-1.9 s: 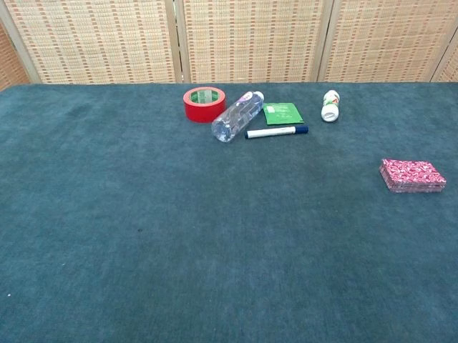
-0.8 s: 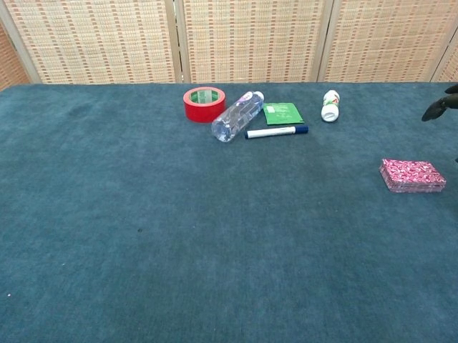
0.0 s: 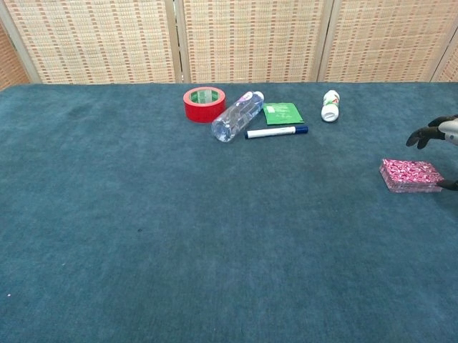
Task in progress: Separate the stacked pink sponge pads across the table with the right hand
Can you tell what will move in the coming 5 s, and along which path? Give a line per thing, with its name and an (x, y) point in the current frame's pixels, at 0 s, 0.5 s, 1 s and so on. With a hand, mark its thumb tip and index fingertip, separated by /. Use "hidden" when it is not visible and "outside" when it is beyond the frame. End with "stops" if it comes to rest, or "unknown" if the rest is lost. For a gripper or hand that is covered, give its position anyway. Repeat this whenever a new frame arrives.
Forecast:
pink patterned pad: (413, 173) (413, 173) (413, 174) (412, 175) (411, 174) (410, 173) (411, 169) (404, 164) (361, 188) (358, 204) (358, 204)
right robot hand: (437, 184)/(407, 145) (424, 192)/(396, 158) (419, 192)/(396, 162) (417, 191)/(395, 164) (414, 189)/(394, 163) (411, 187)/(394, 161) (412, 184)/(395, 157) (404, 179)/(386, 152) (364, 205)/(341, 175) (370, 219)/(328, 166) (414, 195)/(376, 142)

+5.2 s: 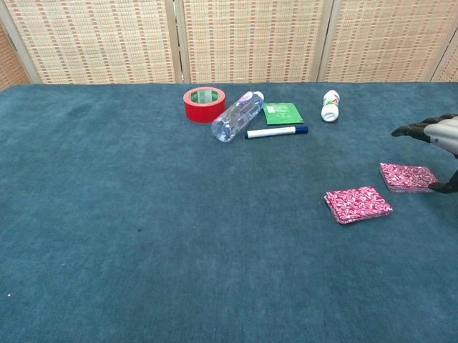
pink patterned pad: (411, 178) (411, 178) (411, 178) (411, 178) (409, 179) (409, 179) (409, 178) (410, 174) (419, 190) (441, 230) (440, 244)
right robot hand: (429, 186)/(392, 134) (423, 198)/(393, 160) (415, 194)/(389, 160) (410, 194)/(389, 165) (407, 193)/(387, 166) (405, 193)/(387, 166) (405, 192)/(388, 165) (406, 188)/(387, 160) (420, 207)/(394, 176) (450, 244)/(409, 207) (456, 240)/(404, 190)

